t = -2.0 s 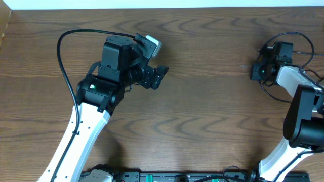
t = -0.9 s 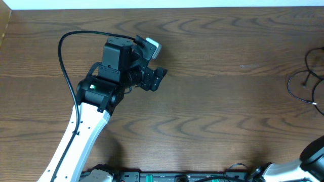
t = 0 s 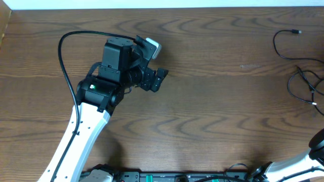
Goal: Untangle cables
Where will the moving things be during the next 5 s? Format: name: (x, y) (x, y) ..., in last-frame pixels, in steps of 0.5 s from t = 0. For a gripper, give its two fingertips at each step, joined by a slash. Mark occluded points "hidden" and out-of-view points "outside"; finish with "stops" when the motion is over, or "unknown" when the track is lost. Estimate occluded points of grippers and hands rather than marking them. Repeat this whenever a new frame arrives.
black USB cable: (302, 65) (302, 65) (301, 68) (301, 72) (302, 72) (301, 73) (300, 74) stops
robot's left gripper: (145, 58)/(167, 71) (143, 55)/(165, 69) (125, 54)/(149, 65) (80, 77)/(113, 82) (52, 104)/(94, 105) (27, 132)/(71, 126) (24, 138)/(68, 131) stops
robot's right gripper: outside (316, 18)/outside (279, 40)/(296, 47) (273, 55)/(301, 59) (283, 79)/(319, 83) (288, 86)/outside (277, 70)/(311, 74) (262, 81)/(293, 81) (254, 86)/(284, 86) (247, 94)/(274, 95) (242, 102)/(267, 104)

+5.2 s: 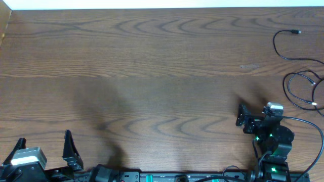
robot's left gripper: (24, 138)/(68, 131) (25, 138)/(68, 131) (25, 138)/(68, 131) (25, 138)/(68, 131) (26, 139)/(68, 131) (26, 139)/(68, 131) (26, 139)/(68, 131) (65, 107)/(99, 102) (92, 104)/(121, 103) (99, 92)/(126, 89) (88, 94)/(114, 89)
robot's right gripper: (241, 105)/(265, 108) (240, 108)/(262, 112) (240, 108)/(262, 112) (229, 110)/(251, 111) (231, 105)/(255, 105) (235, 103)/(260, 101) stops

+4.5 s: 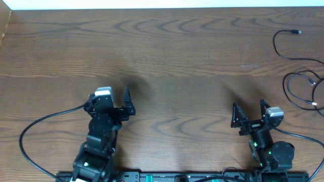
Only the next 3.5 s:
robot's left gripper: (99, 91)/(126, 88) (86, 95)/(112, 89) (81, 103)/(106, 96) (81, 107)/(106, 100) stops

